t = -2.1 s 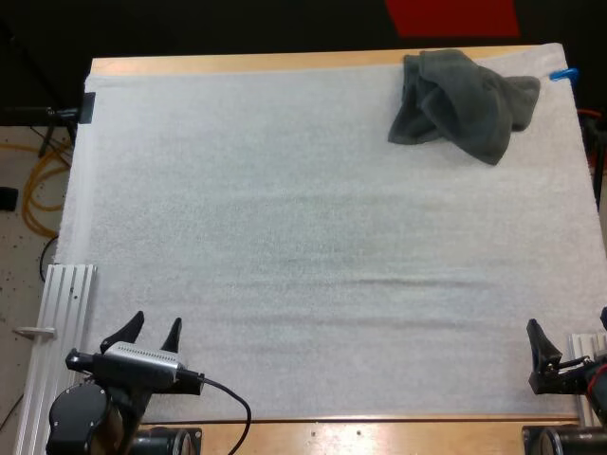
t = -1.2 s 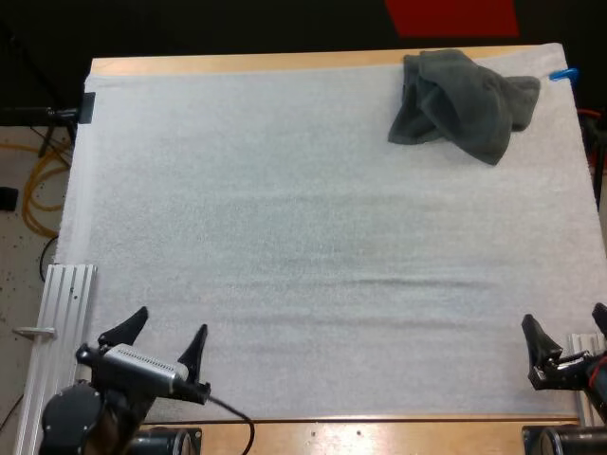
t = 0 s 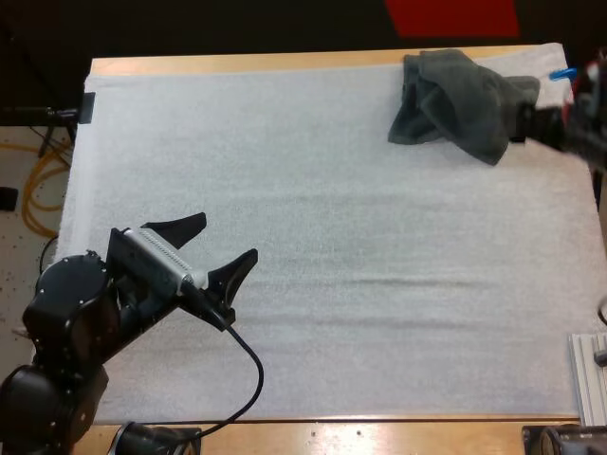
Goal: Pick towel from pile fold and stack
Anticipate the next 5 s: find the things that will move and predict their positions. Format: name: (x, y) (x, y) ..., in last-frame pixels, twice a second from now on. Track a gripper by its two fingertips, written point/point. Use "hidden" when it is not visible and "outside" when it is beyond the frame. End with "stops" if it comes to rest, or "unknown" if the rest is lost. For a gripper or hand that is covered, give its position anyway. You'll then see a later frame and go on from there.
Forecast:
dark gray towel: (465, 104) (465, 104) (469, 98) (511, 95) (426, 249) (358, 227) (359, 216) (359, 216) (360, 216) (360, 216) (376, 209)
robot's left gripper: (209, 225)/(253, 253) (219, 219)/(262, 243) (220, 218)/(263, 243) (211, 233)/(255, 259) (195, 276)/(239, 303) (195, 279)/(239, 305) (194, 278)/(239, 306) (196, 279)/(240, 307) stops
robot's right gripper: (509, 112)/(574, 94) (482, 125)/(530, 121) (511, 102)/(512, 102) (552, 39)/(553, 38) (444, 221)/(444, 220) (372, 203)/(385, 187) (395, 222)/(433, 182) (410, 236)/(450, 213) (406, 227)/(445, 207) (421, 219)/(428, 215) (445, 169)/(448, 167)

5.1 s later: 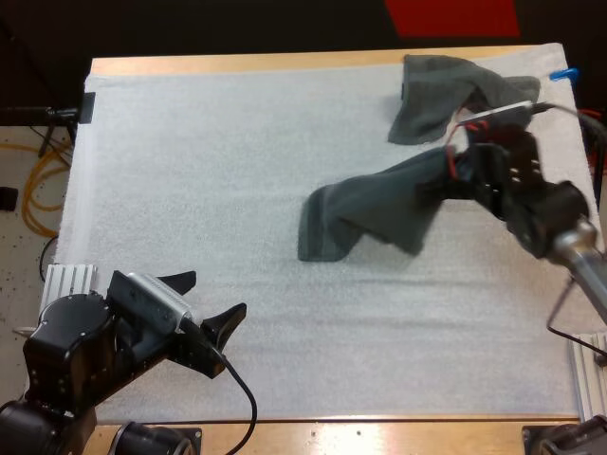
dark gray towel: (379, 207) (526, 185) hidden (387, 273) (360, 292) (360, 292) (360, 292) (361, 292) (364, 294) (373, 298) (373, 298)
robot's left gripper: (197, 282)/(241, 306) (197, 282)/(241, 306) (197, 283)/(241, 307) (197, 283)/(241, 307) (197, 290)/(241, 314) (197, 312)/(240, 336) (206, 331)/(247, 352) (206, 331)/(247, 352) (210, 332)/(250, 353) (239, 346)/(273, 372) (272, 346)/(307, 370)
robot's right gripper: (459, 155)/(462, 153) (562, 112)/(566, 110) (404, 230)/(407, 228) (304, 306)/(307, 301) (315, 304)/(336, 267) (374, 273)/(401, 243) (424, 308)/(447, 290) (407, 306)/(424, 294) (423, 306)/(424, 305) (436, 311)/(437, 310) (437, 312)/(438, 311)

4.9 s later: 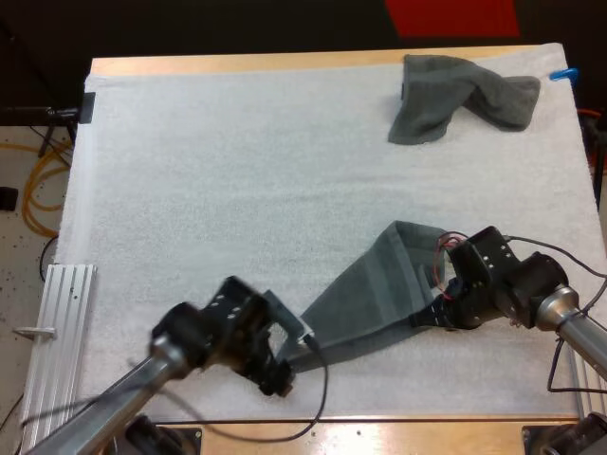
dark gray towel: (373, 298) (373, 298) (391, 291) (389, 289) (368, 299) (350, 310) (347, 289) (347, 286) (344, 279) stops
robot's left gripper: (266, 343)/(300, 369) (282, 351)/(300, 359) (324, 339)/(324, 339) (313, 297)/(313, 297) (292, 325)/(292, 325) (293, 291)/(293, 291) (317, 231)/(317, 231) (304, 219)/(307, 219) (285, 180)/(316, 193) (224, 184)/(263, 206) (192, 280)/(233, 294)
robot's right gripper: (437, 312)/(438, 311) (437, 312)/(438, 311) (468, 281)/(469, 280) (478, 236)/(480, 234) (470, 302)/(471, 301) (429, 267)/(431, 266) (419, 204)/(420, 203) (410, 195)/(415, 192) (411, 176)/(447, 160) (441, 184)/(482, 163) (478, 267)/(521, 249)

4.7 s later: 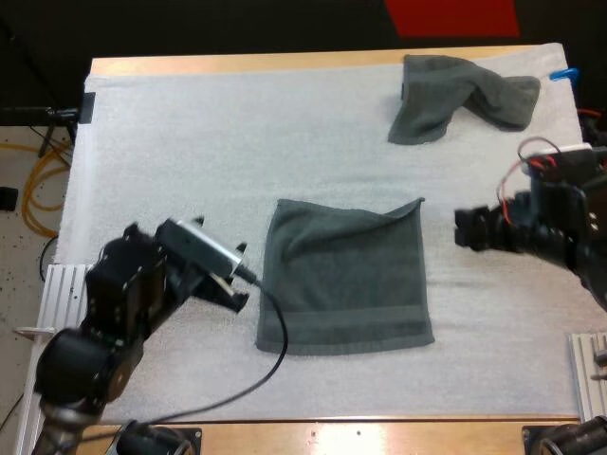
dark gray towel: (344, 279) (344, 279) (344, 279) (344, 279) (344, 279) (344, 279) (344, 279) (344, 285) (346, 292) (342, 273) (341, 268)
robot's left gripper: (205, 222)/(245, 241) (192, 295)/(237, 310) (205, 324)/(248, 337) (208, 323)/(250, 337) (209, 321)/(251, 335) (252, 323)/(288, 329) (276, 333)/(307, 333) (281, 347)/(282, 347) (285, 351)/(285, 351) (281, 293)/(281, 293) (280, 276)/(281, 276)
robot's right gripper: (460, 216)/(502, 195) (474, 299)/(514, 283) (437, 335)/(469, 332) (410, 327)/(435, 331) (420, 330)/(421, 330) (421, 330)/(421, 330) (421, 330)/(421, 330) (425, 331)/(425, 331) (446, 333)/(446, 333) (420, 281)/(420, 281) (420, 266)/(420, 266)

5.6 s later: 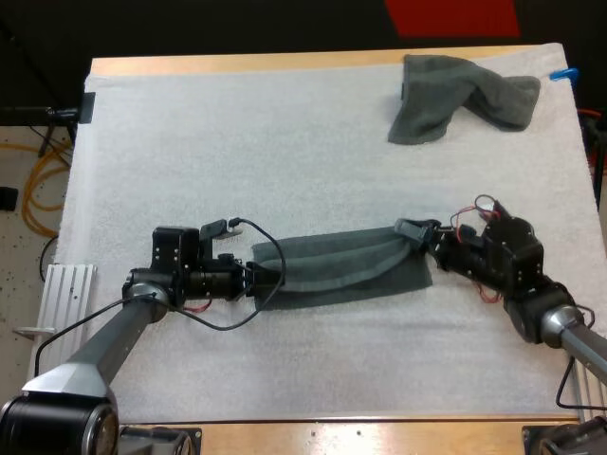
dark gray towel: (341, 267) (341, 267) (341, 267) (341, 267) (341, 267) (341, 267) (341, 267) (340, 262) (339, 255) stops
robot's left gripper: (280, 273)/(289, 270) (276, 224)/(287, 224) (233, 214)/(255, 225) (198, 284)/(238, 295) (197, 289)/(237, 300) (197, 289)/(237, 300) (197, 289)/(237, 300) (197, 289)/(237, 300) (197, 289)/(237, 300) (197, 289)/(237, 300) (209, 257)/(245, 256)
robot's right gripper: (401, 228)/(425, 229) (394, 192)/(421, 184) (436, 210)/(442, 206) (417, 269)/(417, 269) (381, 273)/(381, 273) (367, 290)/(367, 290) (361, 289)/(361, 289) (350, 241)/(350, 241) (336, 159)/(336, 159) (356, 160)/(393, 132) (446, 166)/(486, 150)

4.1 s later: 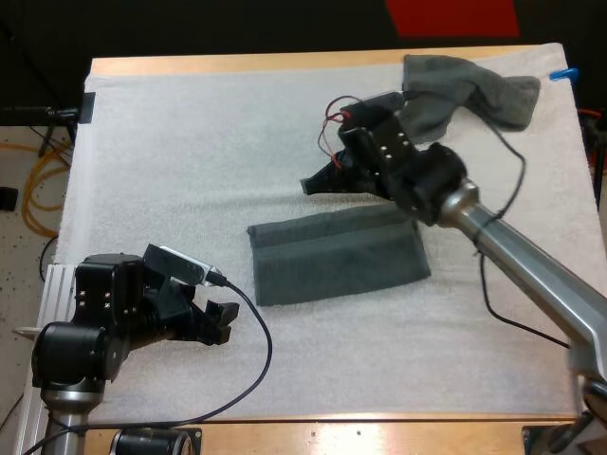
dark gray towel: (339, 254) (339, 254) (339, 254) (339, 254) (339, 254) (339, 255) (396, 249) (396, 249) (387, 249) stops
robot's left gripper: (197, 289)/(237, 300) (197, 284)/(237, 293) (210, 256)/(245, 255) (210, 256)/(245, 255) (212, 257)/(246, 256) (218, 261)/(251, 260) (219, 262)/(252, 261) (219, 262)/(252, 261) (219, 262)/(252, 261) (219, 262)/(252, 261) (219, 250)/(252, 256)
robot's right gripper: (339, 155)/(341, 154) (375, 155)/(413, 127) (453, 179)/(491, 166) (430, 214)/(459, 210) (396, 233)/(419, 229) (398, 241)/(407, 238) (464, 226)/(464, 225) (442, 224)/(443, 223) (383, 244)/(384, 243) (355, 245)/(385, 231) (363, 221)/(396, 188)

